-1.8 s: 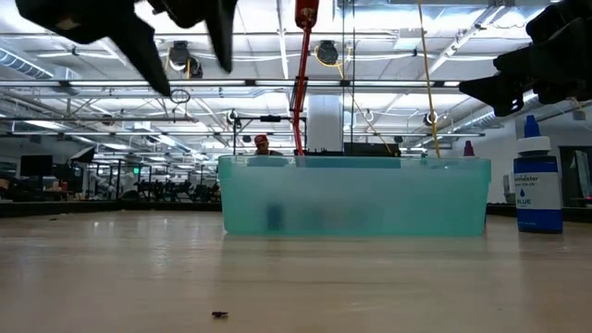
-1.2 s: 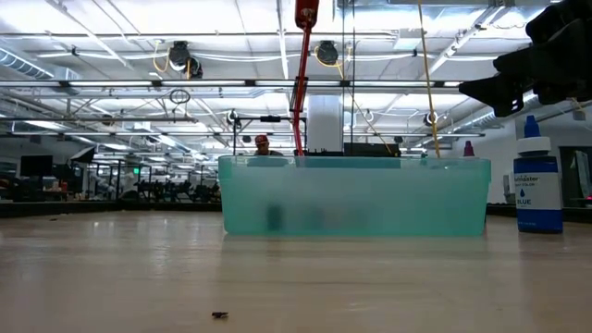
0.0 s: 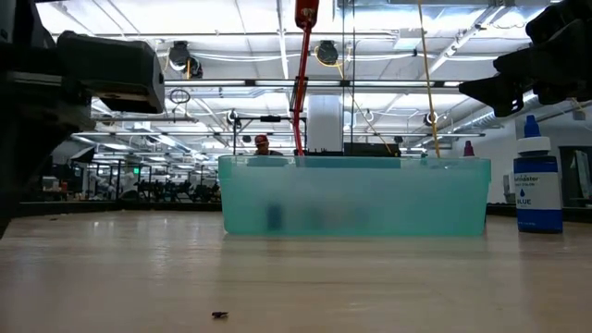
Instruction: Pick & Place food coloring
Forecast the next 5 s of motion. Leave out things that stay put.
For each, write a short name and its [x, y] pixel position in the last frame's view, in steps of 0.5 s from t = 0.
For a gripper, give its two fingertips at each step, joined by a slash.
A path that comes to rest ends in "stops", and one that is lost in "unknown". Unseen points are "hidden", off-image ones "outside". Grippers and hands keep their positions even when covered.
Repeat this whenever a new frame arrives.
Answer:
small dark food coloring bottle with white cap: hidden hidden hidden [58, 202] [172, 146] [209, 84] [235, 89] [232, 101] [234, 109] [241, 110] [251, 106]
robot's left gripper: outside outside outside [31, 218]/[48, 217] [158, 162]/[163, 164] [203, 99]/[206, 101] [226, 103]/[226, 104] [225, 113]/[223, 113] [227, 120]/[226, 120] [231, 121]/[230, 121] [248, 117]/[247, 117]
robot's right gripper: [489, 70]/[461, 90] [489, 70]/[461, 90] [489, 70]/[461, 90] [489, 70]/[461, 90] [489, 70]/[461, 90] [489, 66]/[461, 85] [485, 46]/[459, 73] [459, 73]/[454, 99] [447, 61]/[447, 85] [419, 101]/[431, 114] [408, 59]/[400, 80]

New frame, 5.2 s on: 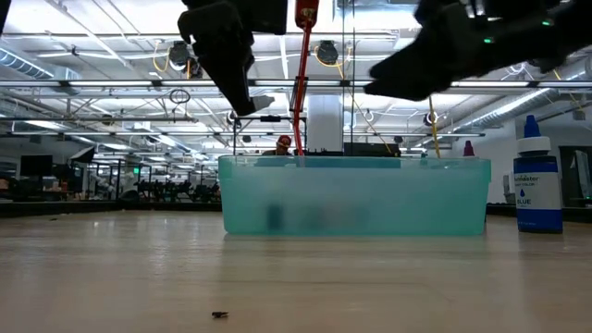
small dark food coloring bottle with white cap: [254, 105] [255, 105] [255, 105] [262, 102] [262, 102] [284, 98] [307, 95] [334, 98] [360, 102] [381, 121] [391, 164]
robot's left gripper: [250, 116]/[249, 116] [251, 117]/[251, 117] [252, 117]/[251, 116] [259, 114]/[258, 113] [260, 113]/[259, 112] [271, 108]/[270, 106] [265, 60]/[266, 52] [190, 78]/[187, 64] [170, 95]/[167, 85] [155, 102]/[152, 91] [155, 107]/[153, 96]
robot's right gripper: [367, 69]/[365, 84] [290, 84]/[294, 94] [271, 93]/[274, 102] [270, 89]/[272, 97] [271, 91]/[272, 96] [273, 94]/[273, 96] [322, 69]/[321, 70] [372, 55]/[371, 57] [374, 93]/[374, 94] [377, 96]/[376, 97] [391, 151]/[390, 151]

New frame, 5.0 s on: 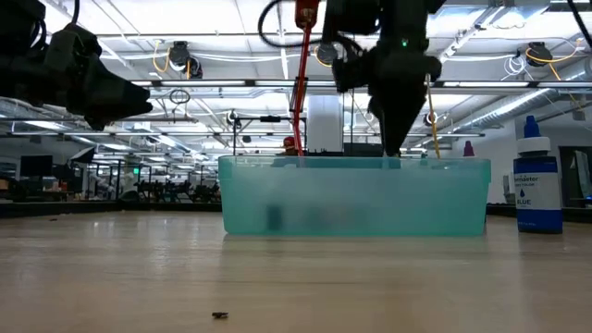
robot's right gripper: [391, 151]/[390, 151] [387, 179]/[386, 178] [380, 193]/[379, 192] [372, 192]/[371, 191] [378, 165]/[378, 165] [460, 69]/[460, 74] [446, 7]/[437, 24] [449, 54]/[443, 65] [448, 72]/[443, 81] stops

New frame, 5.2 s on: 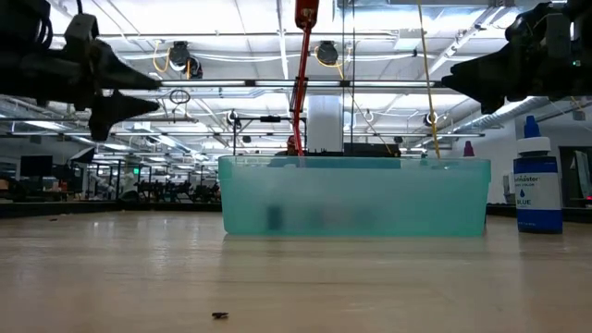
small dark food coloring bottle with white cap: hidden hidden hidden hidden hidden hidden hidden hidden [175, 60] [255, 118] [292, 160]
robot's left gripper: [163, 106]/[162, 87] [144, 84]/[127, 67] outside outside outside outside outside outside outside [293, 91]/[292, 89] [299, 160]/[297, 160]

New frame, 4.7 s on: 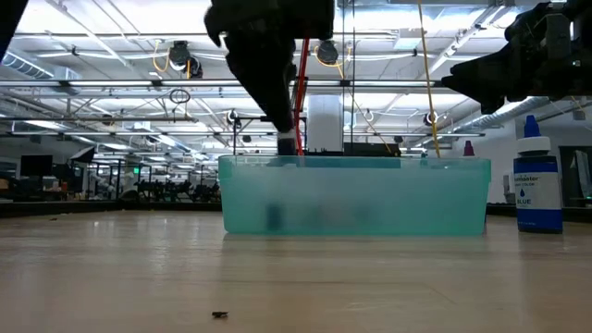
small dark food coloring bottle with white cap: [287, 142] [295, 172] [293, 194] [300, 206] [304, 213] stops
robot's left gripper: [292, 131]/[291, 129] [301, 161]/[300, 161] [305, 187]/[304, 187] [308, 187]/[305, 188] [320, 160]/[319, 157] outside [173, 12]/outside [133, 17]/[120, 3] [135, 60]/[122, 49] [148, 95]/[139, 87] [148, 92]/[139, 84]
robot's right gripper: [448, 74]/[443, 83] [448, 74]/[443, 82] [448, 75]/[443, 84] [448, 76]/[443, 84] [448, 76]/[443, 85] [448, 78]/[442, 86] [448, 78]/[442, 86] [448, 78]/[442, 86] [448, 78]/[442, 86] [448, 78]/[442, 86] [447, 61]/[442, 72]

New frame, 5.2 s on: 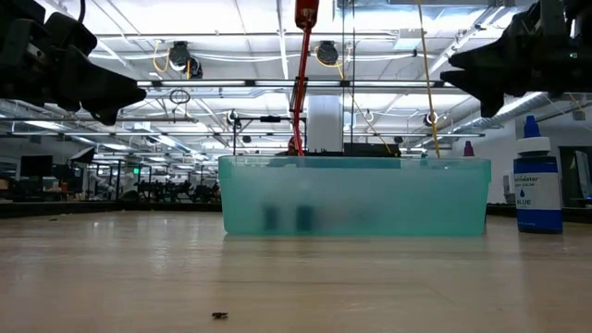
large black food coloring bottle with white label: hidden hidden hidden hidden hidden hidden hidden [403, 140] [377, 87] [391, 156] [397, 186]
robot's right gripper: [446, 64]/[441, 77] [430, 82]/[436, 89] [417, 114]/[433, 116] [409, 163]/[424, 161] [416, 180]/[430, 176] [422, 178]/[436, 172] [425, 177]/[432, 175] [405, 125]/[410, 126] [384, 69]/[387, 75] [401, 141]/[401, 139] [400, 166]/[400, 164]

